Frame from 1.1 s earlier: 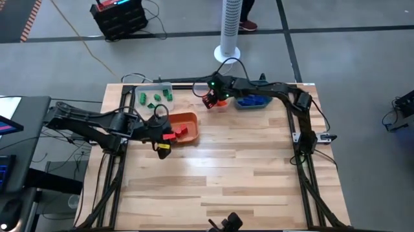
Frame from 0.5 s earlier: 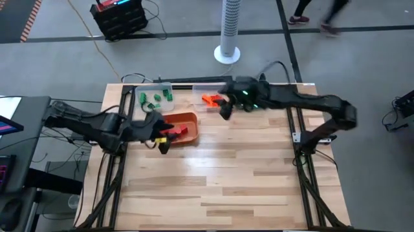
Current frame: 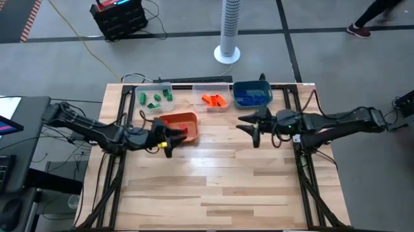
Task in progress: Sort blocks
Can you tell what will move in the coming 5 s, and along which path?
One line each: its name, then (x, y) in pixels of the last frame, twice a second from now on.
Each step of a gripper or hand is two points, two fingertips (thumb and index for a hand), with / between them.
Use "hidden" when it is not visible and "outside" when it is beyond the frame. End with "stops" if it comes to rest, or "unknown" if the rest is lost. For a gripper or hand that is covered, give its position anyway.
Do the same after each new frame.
robot's left gripper: (185, 132)/(187, 138) (175, 127)/(176, 130) (168, 128)/(168, 129) (167, 132)/(167, 132) (167, 134)/(167, 134) (168, 138)/(168, 138) stops
robot's right gripper: (235, 124)/(238, 117) (252, 127)/(252, 124) (262, 134)/(262, 133) stops

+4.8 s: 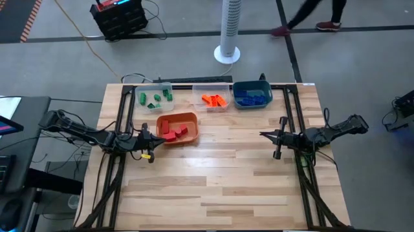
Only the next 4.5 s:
human hand: outside outside outside outside outside outside outside (1, 223)/(14, 217) (3, 210)/(16, 208) (4, 206)/(17, 206)

